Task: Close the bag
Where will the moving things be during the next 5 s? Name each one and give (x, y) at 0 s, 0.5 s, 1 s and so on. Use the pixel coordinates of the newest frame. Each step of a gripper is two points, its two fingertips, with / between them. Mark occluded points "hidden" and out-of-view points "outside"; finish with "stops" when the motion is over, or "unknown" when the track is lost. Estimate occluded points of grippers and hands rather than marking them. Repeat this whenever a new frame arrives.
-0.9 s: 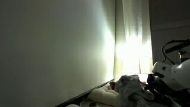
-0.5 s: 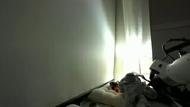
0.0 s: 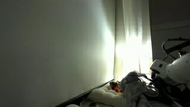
grey mesh laundry bag: (138, 88) (138, 88) (138, 88) (137, 89) (137, 88) (135, 87) (133, 84) (131, 83) (130, 83) (130, 88) (131, 91)
red and navy garment: (163, 100) (163, 100) (163, 100) (162, 100) (161, 100) (159, 99) (157, 98) (156, 98) (156, 98) (156, 99) (157, 99)
gripper: (152, 83)/(152, 83) (152, 83)/(152, 83) (152, 83)/(152, 83) (149, 81)/(151, 85) (148, 76)/(151, 87) (150, 70)/(153, 84) (141, 60)/(145, 74) (136, 58)/(141, 70) (132, 62)/(138, 72) (137, 73)/(146, 83) (149, 95)/outside

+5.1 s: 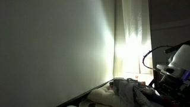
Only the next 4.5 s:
grey mesh laundry bag: (132, 92) (131, 92) (131, 92) (131, 92) (131, 92) (131, 92) (130, 92) (128, 91) stops
red and navy garment: (157, 100) (157, 99) (157, 98) (157, 98) (157, 99) (158, 101) (157, 101) (155, 99) (152, 99) (152, 100)
gripper: (151, 96)/outside (146, 88)/(162, 99) (145, 87)/(161, 97) (145, 87)/(161, 97) (146, 87)/(161, 97) (150, 94)/(169, 104) (149, 95)/(168, 104) (136, 84)/(151, 92) (134, 85)/(149, 91) outside

